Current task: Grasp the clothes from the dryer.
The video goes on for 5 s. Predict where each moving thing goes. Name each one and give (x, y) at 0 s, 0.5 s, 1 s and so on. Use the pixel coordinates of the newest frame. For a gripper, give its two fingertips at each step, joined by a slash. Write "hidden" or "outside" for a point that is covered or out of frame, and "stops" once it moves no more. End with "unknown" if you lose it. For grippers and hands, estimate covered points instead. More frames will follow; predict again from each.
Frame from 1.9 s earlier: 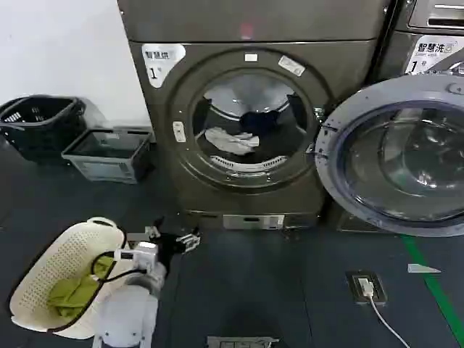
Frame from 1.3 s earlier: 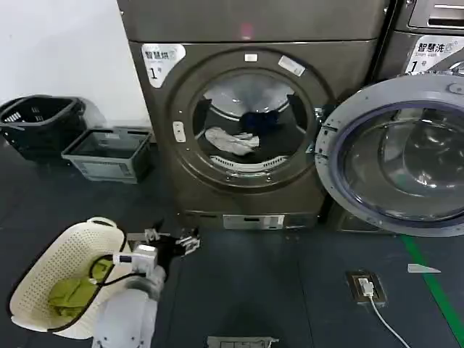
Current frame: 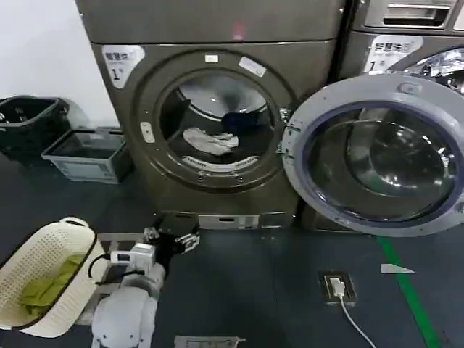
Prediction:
light gray garment: (210, 142) (202, 142) (196, 142) (191, 143) (189, 148) (188, 155) (186, 161) (184, 167) (183, 175) (181, 184) (177, 194)
black two-finger gripper: (162, 216)/(197, 225) (160, 218)/(196, 225) (160, 219)/(195, 225) (160, 219)/(196, 225) (159, 220)/(195, 226) (158, 221)/(193, 227) (157, 222)/(192, 228) (157, 223)/(192, 228) (158, 222)/(193, 228) (157, 225)/(192, 230) (155, 227)/(190, 231)

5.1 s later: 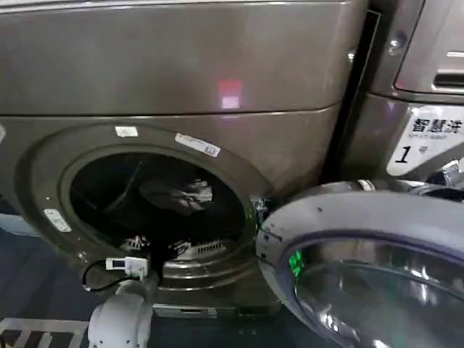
light gray garment: (176, 196) (174, 204) (173, 210) (173, 210) (173, 210) (173, 210) (173, 210) (173, 210) (173, 210) (175, 208) (176, 207)
black two-finger gripper: (154, 227)/(189, 231) (154, 223)/(187, 228) (154, 215)/(185, 221) (156, 199)/(184, 205) (161, 193)/(187, 202) (161, 190)/(186, 200) (157, 196)/(183, 204) (150, 208)/(175, 215) (150, 214)/(172, 220) (156, 211)/(171, 215) (163, 209)/(169, 211)

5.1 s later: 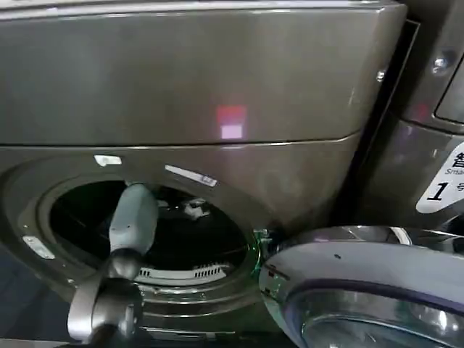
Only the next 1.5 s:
light gray garment: (177, 207) (166, 191) hidden hidden
black two-finger gripper: (164, 208)/(169, 210) (164, 189)/(169, 190) (173, 174)/(178, 175) (173, 173)/(178, 174)

